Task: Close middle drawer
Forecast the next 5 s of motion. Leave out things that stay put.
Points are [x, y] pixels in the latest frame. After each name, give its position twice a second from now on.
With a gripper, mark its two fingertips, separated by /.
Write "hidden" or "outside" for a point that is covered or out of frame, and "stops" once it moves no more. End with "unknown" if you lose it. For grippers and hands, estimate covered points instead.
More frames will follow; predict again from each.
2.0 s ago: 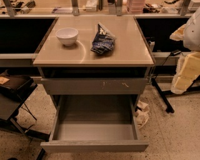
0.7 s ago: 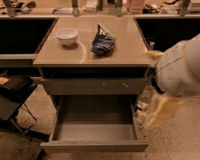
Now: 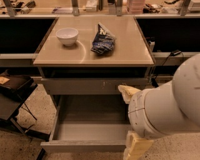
robot gripper: [119, 87]/[127, 159] [123, 88]/[129, 156] [137, 94]/[136, 145] [146, 101]/[140, 143] [146, 108]/[138, 148] [134, 124]/[127, 159] [129, 135]/[123, 159] [128, 146]/[121, 159] [126, 153]/[119, 159] [124, 155]/[117, 159] [124, 147]/[117, 159]

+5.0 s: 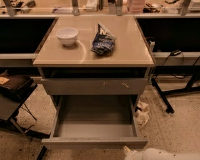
gray wooden drawer: [95, 121] [95, 116] [95, 113] [95, 111] [95, 108] [95, 103] [95, 102] [95, 101] [95, 101] [95, 99] [95, 98]
robot gripper: [124, 147]/[117, 159] [124, 141]/[116, 159] [122, 136]/[113, 159] [120, 132]/[111, 159] [118, 128]/[109, 156] [118, 120]/[108, 148] [117, 118]/[107, 145] [120, 116]/[110, 142] [122, 115]/[112, 138] [122, 114]/[111, 136] [122, 112]/[111, 133]

